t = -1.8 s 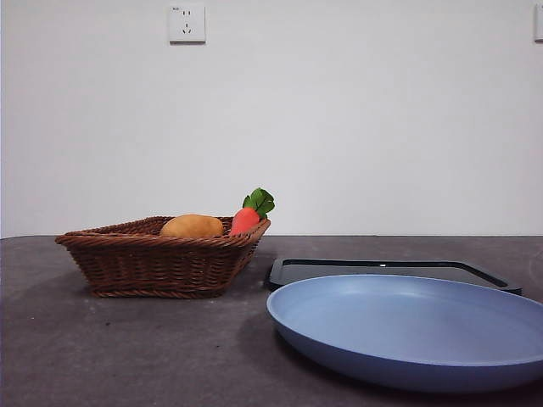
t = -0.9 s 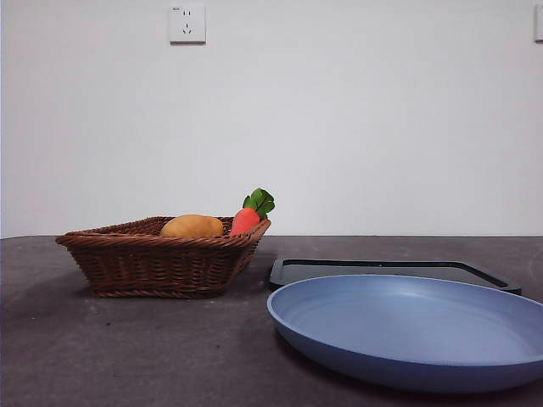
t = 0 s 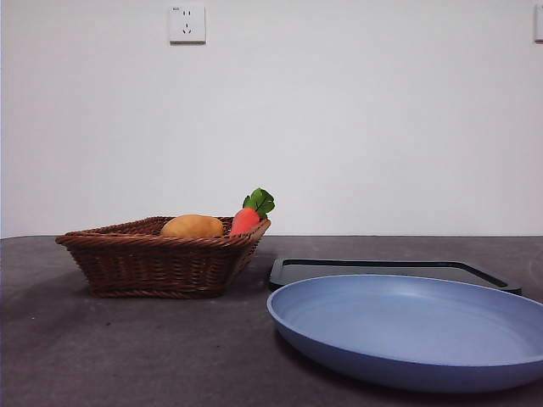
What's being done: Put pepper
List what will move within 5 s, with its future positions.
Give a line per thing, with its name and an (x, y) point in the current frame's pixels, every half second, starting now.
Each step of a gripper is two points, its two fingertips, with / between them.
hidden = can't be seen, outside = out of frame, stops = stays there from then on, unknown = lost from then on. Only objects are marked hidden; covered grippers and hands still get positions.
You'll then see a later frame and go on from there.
blue plate: (416, 331) (416, 331) (416, 331) (413, 331) (419, 261) (436, 140) (442, 110) (437, 104) (434, 100) (433, 109) (419, 205)
green pepper: hidden hidden hidden hidden hidden hidden hidden hidden hidden (196, 180) (248, 102)
left gripper: outside outside outside outside outside (67, 117)/(114, 86) (137, 206)/(185, 195) (136, 258)/(187, 251) (146, 264)/(180, 260) (167, 207)/(194, 206) (221, 110)/(255, 103)
right gripper: outside (495, 209)/(541, 233) (476, 279)/(523, 296) (484, 305)/(509, 314) (506, 243)/(515, 249) (532, 125)/(537, 132) (541, 94)/(541, 101) (537, 92)/(541, 99) (534, 91)/(541, 98) (531, 99)/(540, 106) (505, 195)/(513, 202)

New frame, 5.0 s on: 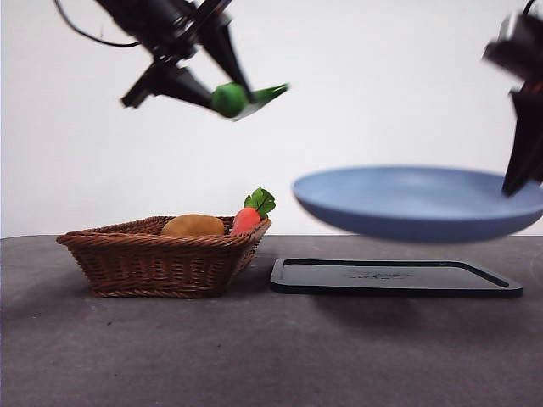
blue plate: (421, 203) (369, 230) (368, 231) (368, 231) (383, 232) (389, 254) (389, 265) stops
green pepper: (244, 99) (336, 164) (339, 190) (343, 214) (367, 222) (379, 247) (379, 257) stops
left gripper: (217, 108)/(251, 100) (311, 166)/(343, 171) (316, 164)/(351, 158) (313, 147)/(351, 131) (236, 0)/(274, 2) outside outside outside outside outside outside
right gripper: (507, 194)/(515, 201) (459, 225)/(467, 231) (460, 225)/(468, 231) (461, 224)/(469, 231) (465, 229)/(471, 234) (459, 250)/(470, 256) (470, 177)/(493, 187) (488, 79)/(516, 92) outside outside outside

